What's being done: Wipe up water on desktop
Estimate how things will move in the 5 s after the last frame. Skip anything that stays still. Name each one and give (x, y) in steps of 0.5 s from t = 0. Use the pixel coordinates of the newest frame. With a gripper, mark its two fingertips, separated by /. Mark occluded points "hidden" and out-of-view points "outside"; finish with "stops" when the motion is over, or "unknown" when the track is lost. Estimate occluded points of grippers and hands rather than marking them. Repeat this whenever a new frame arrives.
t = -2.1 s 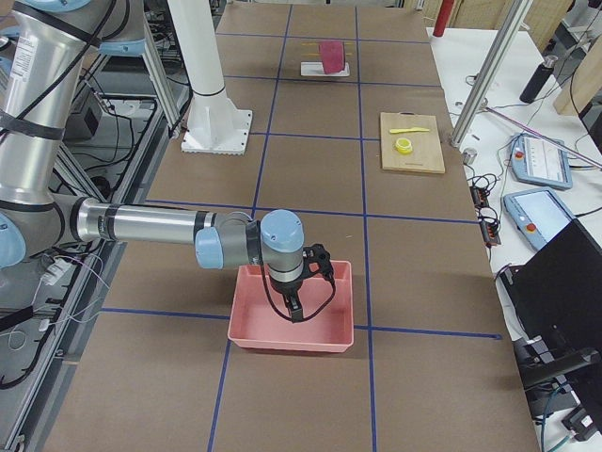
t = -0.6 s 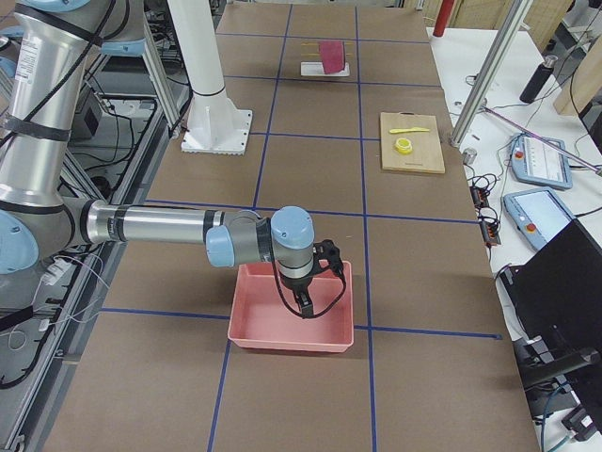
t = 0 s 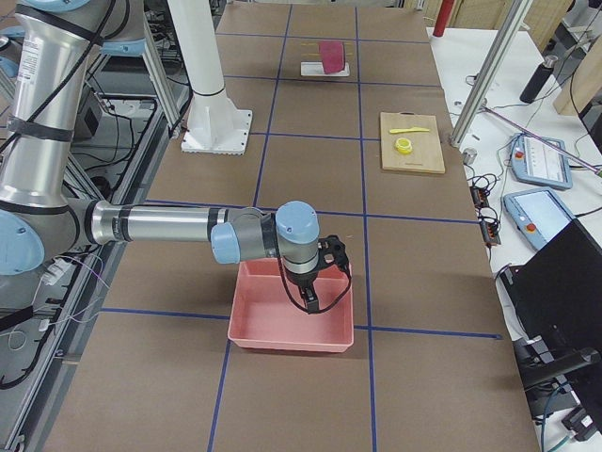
robot's left gripper: outside/(333, 5) outside/(334, 5) (338, 6)/(337, 11) (333, 24)/(335, 29) (329, 35)/(332, 41) (331, 40)/(333, 45) (331, 42)/(333, 46) stops

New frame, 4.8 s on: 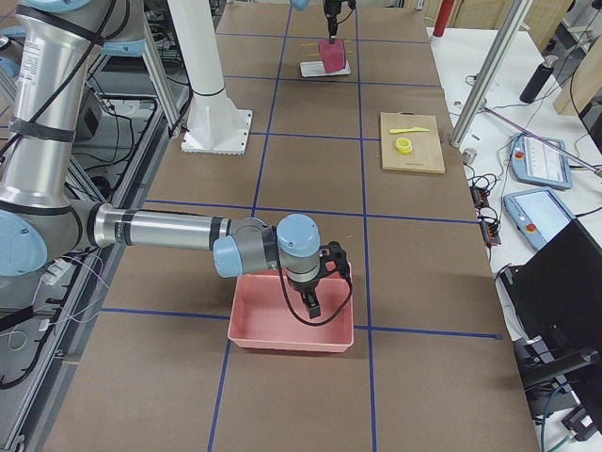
pink cloth: (332, 56) (332, 56) (332, 56) (331, 56) (330, 55) (329, 54) (337, 60) (341, 78) (342, 101) (341, 114) (337, 117)
robot's left gripper: (332, 45)/(332, 46) (332, 45)/(332, 46) (332, 45)/(333, 46) (332, 44)/(333, 47) (332, 45)/(332, 45) (331, 43)/(331, 43) (342, 41)/(342, 42) (343, 68)/(344, 69) (349, 93)/(349, 94) (344, 104)/(344, 104) (338, 106)/(339, 106)
robot's right gripper: (301, 281)/(312, 311) (301, 280)/(311, 310) (300, 280)/(311, 310) (300, 280)/(311, 310) (300, 280)/(310, 310) (302, 276)/(313, 306) (315, 246)/(328, 273) (325, 188)/(338, 211) (318, 133)/(330, 152) (312, 111)/(324, 126) (317, 103)/(328, 116)

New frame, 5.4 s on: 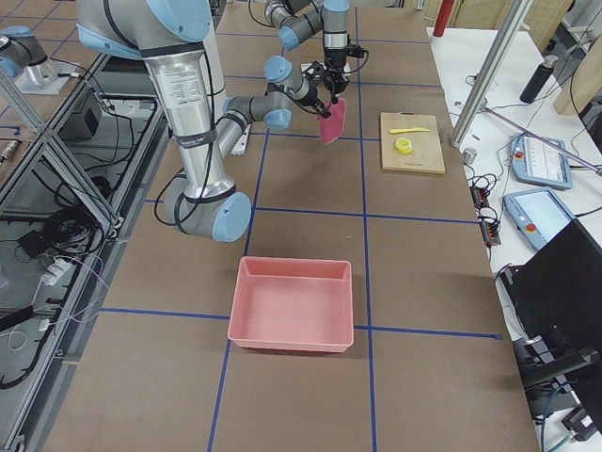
pink cloth: (333, 120) (331, 120) (324, 125) (304, 144) (300, 186) (300, 196) (301, 195) (302, 193) (301, 185) (300, 174) (298, 163)
robot's left gripper: (335, 106)/(336, 106) (333, 104)/(337, 106) (341, 82)/(353, 84) (346, 58)/(359, 59) (345, 51)/(358, 52) (344, 50)/(357, 52) (348, 42)/(357, 46) (351, 20)/(354, 26) outside/(347, 6) stops
robot's right gripper: (318, 104)/(329, 116) (322, 110)/(325, 112) (318, 115)/(319, 116) (298, 137)/(299, 138) (300, 188)/(300, 190) (300, 188)/(300, 189) (292, 148)/(292, 149) (301, 169)/(301, 169) (303, 192)/(303, 193) (300, 150)/(300, 151) (301, 145)/(301, 146)

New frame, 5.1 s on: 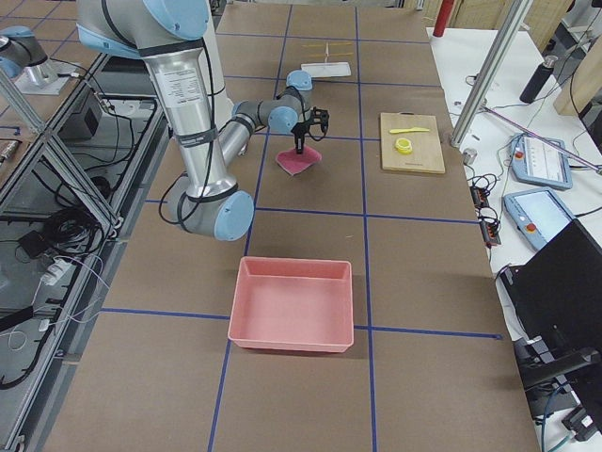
pink cloth: (298, 160) (292, 203) (286, 245) (283, 283) (284, 305) stops
robot's left gripper: outside/(345, 3) outside/(342, 2) outside/(339, 2) outside/(338, 1) outside outside outside stops
robot's right gripper: (300, 154)/(300, 154) (298, 195)/(299, 197) (293, 239)/(294, 241) (280, 258)/(284, 271) (277, 264)/(283, 295) (279, 270)/(282, 302) (283, 265)/(288, 297) stops

